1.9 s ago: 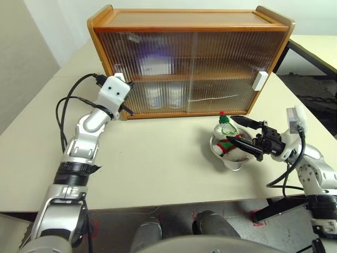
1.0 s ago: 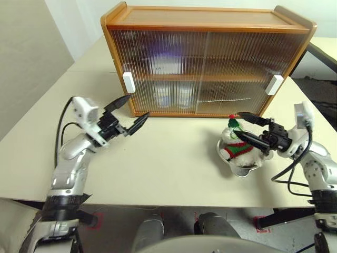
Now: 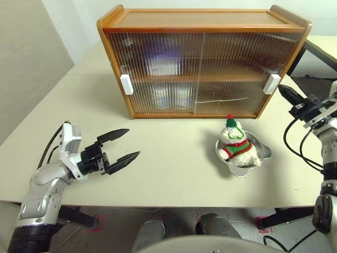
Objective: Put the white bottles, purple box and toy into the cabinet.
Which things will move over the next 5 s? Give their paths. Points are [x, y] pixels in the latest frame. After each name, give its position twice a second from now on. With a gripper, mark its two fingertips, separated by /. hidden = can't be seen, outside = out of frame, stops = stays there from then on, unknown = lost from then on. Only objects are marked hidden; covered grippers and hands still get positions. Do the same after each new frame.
ribbed glass sliding door: [241, 71] [237, 71] [210, 72] [181, 72] [172, 72] [176, 72] stops
white plush toy with sweater: [239, 145] [237, 144] [237, 144] [239, 145] [239, 145] [243, 147] [241, 146] [241, 146] [238, 147] [241, 135] [244, 87]
left gripper: [130, 130]/[140, 151] [130, 130]/[141, 152] [130, 129]/[141, 151] [134, 119]/[146, 140] [138, 110]/[152, 130] [145, 104]/[158, 126] [150, 102]/[162, 124] [157, 100]/[168, 122] [165, 99]/[178, 119] [168, 99]/[183, 118] [168, 99]/[184, 118]
right gripper: [278, 86]/[280, 84] [272, 84]/[274, 82] [247, 81]/[249, 77] [217, 82]/[219, 79] [208, 84]/[210, 81] [227, 96]/[231, 89] [257, 135]/[262, 121] [241, 147]/[248, 134] [238, 145]/[243, 137] [243, 132]/[245, 127] [248, 84]/[250, 81]

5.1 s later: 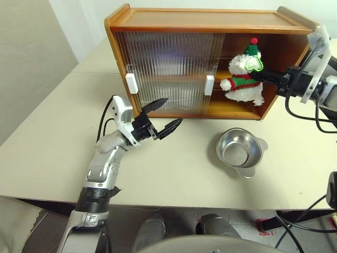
white plush toy with sweater: [245, 77] [248, 63] [245, 55] stops
steel bowl with handles: [240, 150] [240, 150] [240, 151] [241, 152] [243, 153] [243, 152] [242, 152] [243, 152] [244, 149] [243, 136] [241, 121]
left gripper: [168, 99]/[184, 118] [171, 99]/[185, 119] [171, 100]/[186, 119] [172, 100]/[186, 120] [171, 102]/[186, 121] [171, 105]/[185, 125] stops
right gripper: [249, 75]/[251, 72] [252, 61]/[254, 58] [249, 52]/[252, 48] [247, 53]/[251, 48] [259, 80]/[268, 72] [273, 137]/[276, 138] [263, 141]/[266, 143] [256, 140]/[259, 141] [256, 132]/[257, 133] [257, 118]/[258, 119] [258, 106]/[259, 108]

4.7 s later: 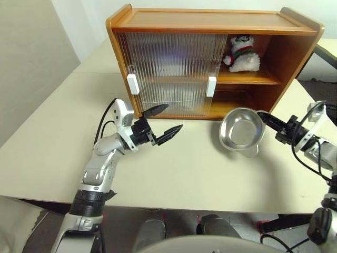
ribbed glass sliding door: [177, 73] [177, 73] [177, 73] [177, 73] [177, 73] [178, 73] [177, 73] [178, 73] [179, 73] [182, 73] [196, 73]
steel bowl with handles: [243, 130] [240, 115] [235, 105] [233, 100] stops
right gripper: [257, 113]/[259, 114] [259, 102]/[260, 104] [254, 94]/[254, 96] [250, 91]/[251, 93] [250, 92]/[251, 94] [244, 98]/[246, 103] [233, 120]/[235, 123] [210, 105]/[213, 108] [201, 88]/[203, 90] [205, 82]/[206, 84] [216, 80]/[217, 83]

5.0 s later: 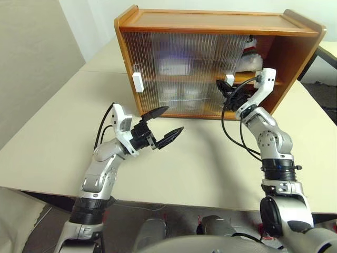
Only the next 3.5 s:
ribbed glass sliding door: [196, 73] [214, 73] [231, 72] [245, 71] [252, 71] [252, 72] [250, 72] [249, 72]
left gripper: [169, 107]/[184, 127] [170, 107]/[185, 127] [172, 106]/[185, 127] [172, 107]/[186, 128] [150, 110]/[166, 128] [102, 111]/[123, 121] [62, 110]/[87, 112] [62, 111]/[86, 112]
right gripper: [216, 80]/[217, 83] [234, 80]/[235, 83] [252, 79]/[253, 81] [267, 77]/[268, 80] [254, 95]/[260, 90] [256, 114]/[269, 106] [291, 114]/[308, 115] [298, 115]/[315, 118]

